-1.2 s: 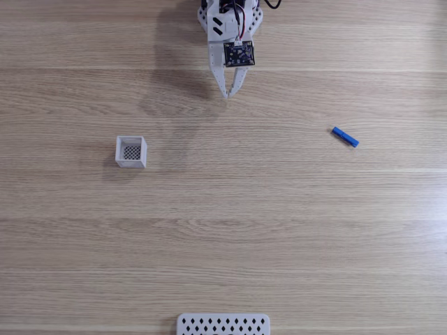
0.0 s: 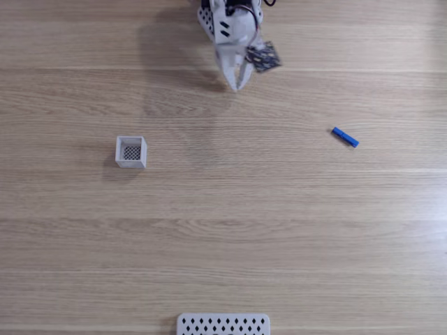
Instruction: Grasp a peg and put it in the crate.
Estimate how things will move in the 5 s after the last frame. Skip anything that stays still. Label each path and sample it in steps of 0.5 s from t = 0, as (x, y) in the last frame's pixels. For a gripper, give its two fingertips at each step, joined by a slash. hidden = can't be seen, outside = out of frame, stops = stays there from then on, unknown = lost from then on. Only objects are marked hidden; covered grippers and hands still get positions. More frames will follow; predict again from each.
blue peg: (345, 137) (345, 137) (345, 137) (345, 137) (345, 137) (345, 137) (270, 145) (196, 154) (132, 142) (111, 149) (114, 149)
gripper: (236, 89)/(236, 88) (271, 109)/(271, 109) (330, 104)/(331, 104) (350, 130)/(355, 124) (340, 140)/(347, 132) (338, 139)/(345, 131) (337, 159)/(339, 158) (206, 156)/(208, 156) (135, 142)/(137, 143) (108, 150)/(110, 152) (113, 150)/(115, 151)

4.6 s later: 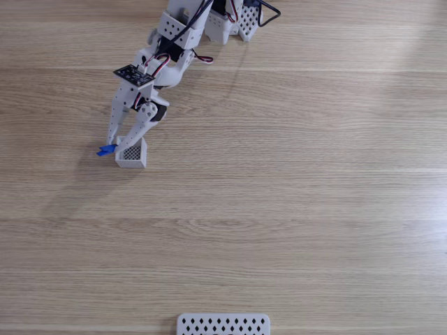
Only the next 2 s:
blue peg: (107, 150) (115, 149) (129, 154) stops
gripper: (108, 150)/(110, 152) (116, 149)/(118, 151) (117, 150)/(130, 159) (113, 146)/(113, 146) (155, 148)/(155, 148)

